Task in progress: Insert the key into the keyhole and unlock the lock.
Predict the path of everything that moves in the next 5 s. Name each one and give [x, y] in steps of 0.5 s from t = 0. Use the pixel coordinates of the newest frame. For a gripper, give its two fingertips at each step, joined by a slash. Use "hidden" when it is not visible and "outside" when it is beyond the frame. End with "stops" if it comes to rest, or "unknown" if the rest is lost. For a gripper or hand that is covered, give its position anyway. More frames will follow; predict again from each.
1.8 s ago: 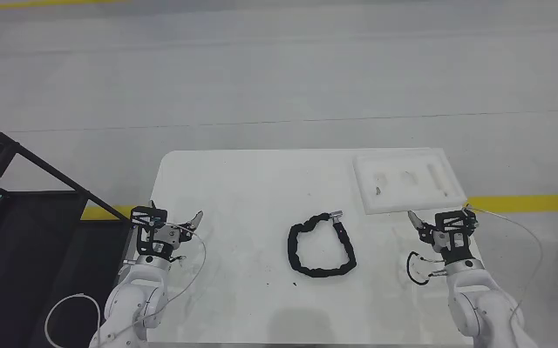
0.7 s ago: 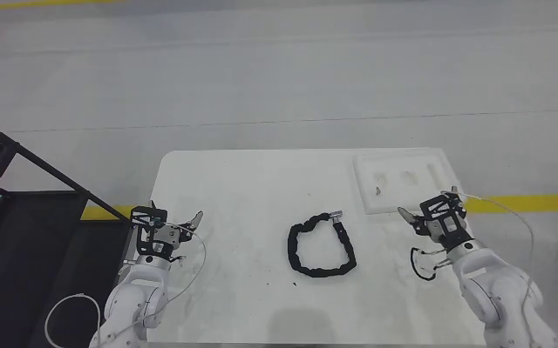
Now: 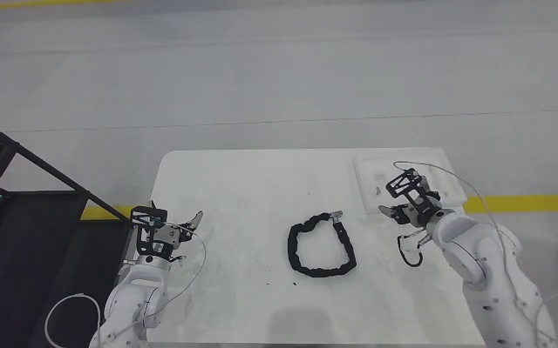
small silver key: [378, 191] [378, 191] [378, 191] hidden hidden hidden hidden hidden hidden [377, 195] [373, 204]
robot's right gripper: [375, 212]/[419, 182] [370, 210]/[408, 175] [365, 203]/[400, 172] [367, 192]/[391, 175] [369, 193]/[384, 182] [371, 196]/[385, 185] [371, 196]/[381, 188] [373, 196]/[379, 190] [375, 193]/[375, 193] [377, 189]/[377, 189] [373, 203]/[373, 203]

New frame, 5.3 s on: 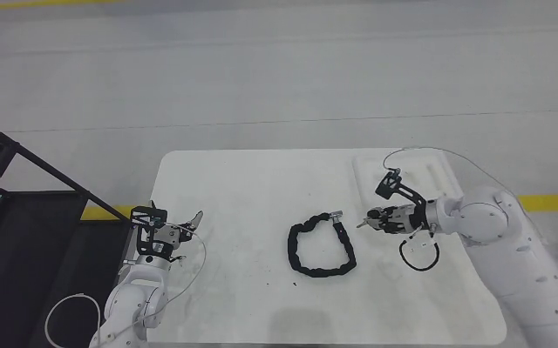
small silver key: [364, 224] [363, 227] [365, 225] [373, 224] [372, 229] stops
robot's left gripper: [154, 202]/[205, 212] [154, 202]/[205, 212] [154, 202]/[205, 212] [154, 202]/[205, 212] [154, 202]/[205, 212] [175, 182]/[226, 202] [225, 160]/[271, 192] [234, 160]/[278, 194] [256, 161]/[292, 206] [285, 167]/[303, 218] [306, 174]/[324, 218]
robot's right gripper: [364, 223]/[365, 223] [365, 228]/[365, 228] [367, 227]/[367, 227] [375, 223]/[375, 223] [377, 232]/[377, 232] stops

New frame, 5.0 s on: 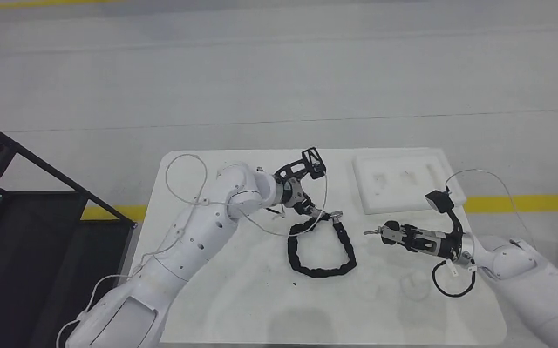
black chain lock with silver head: [322, 245] [322, 245] [322, 245] [322, 245] [322, 245] [322, 245] [319, 240] [314, 232] [313, 232] [316, 234] [311, 231]
robot's left gripper: [306, 174]/[324, 218] [301, 176]/[321, 216] [309, 189]/[326, 229] [317, 206]/[325, 226] [321, 211]/[327, 227] [322, 218]/[324, 222] [321, 211]/[321, 211] [310, 197]/[310, 197] [306, 201]/[306, 201] [318, 200]/[318, 200] [316, 200]/[316, 201]

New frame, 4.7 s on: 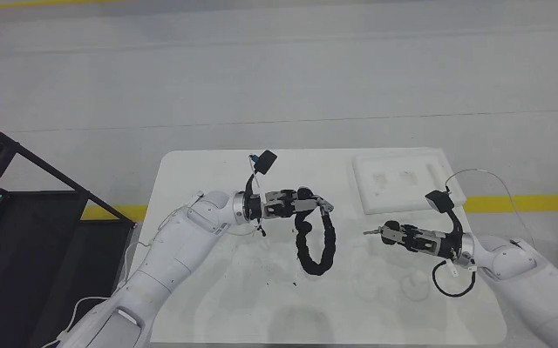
small silver key: [375, 231] [375, 231] [375, 231] [375, 231] [375, 231] [364, 229] [351, 217] [351, 217] [347, 207] [350, 204] [345, 208]
black chain lock with silver head: [315, 233] [309, 229] [310, 227] [297, 222] [297, 216] stops
robot's left gripper: [318, 200]/[318, 200] [311, 200]/[311, 200] [307, 194]/[307, 194] [303, 188]/[303, 188] stops
robot's right gripper: [378, 233]/[378, 233] [378, 233]/[378, 233] [378, 233]/[378, 233] [378, 233]/[378, 233] [378, 233]/[378, 233] [368, 234]/[368, 233] [355, 220]/[355, 219] [355, 220]/[355, 220] [348, 212]/[348, 212] [356, 207]/[356, 207] [347, 211]/[347, 210]

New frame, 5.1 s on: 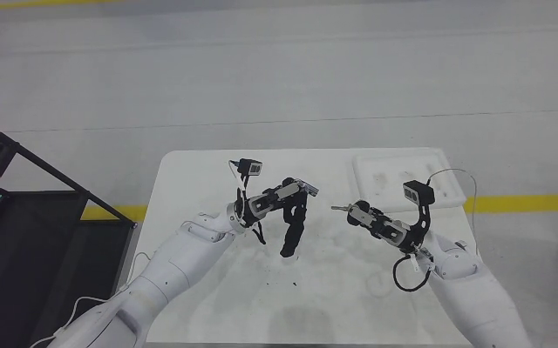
small silver key: [344, 209] [343, 207] [342, 205] [342, 202] [342, 202] [342, 201] [343, 198] [338, 201] [333, 203] stops
robot's right gripper: [347, 211]/[347, 210] [347, 209]/[347, 209] [338, 203]/[338, 203] [345, 204]/[345, 204] [346, 204]/[346, 204] [348, 205]/[348, 205] [348, 201]/[348, 200] [345, 204]/[345, 204] [335, 208]/[334, 207] stops

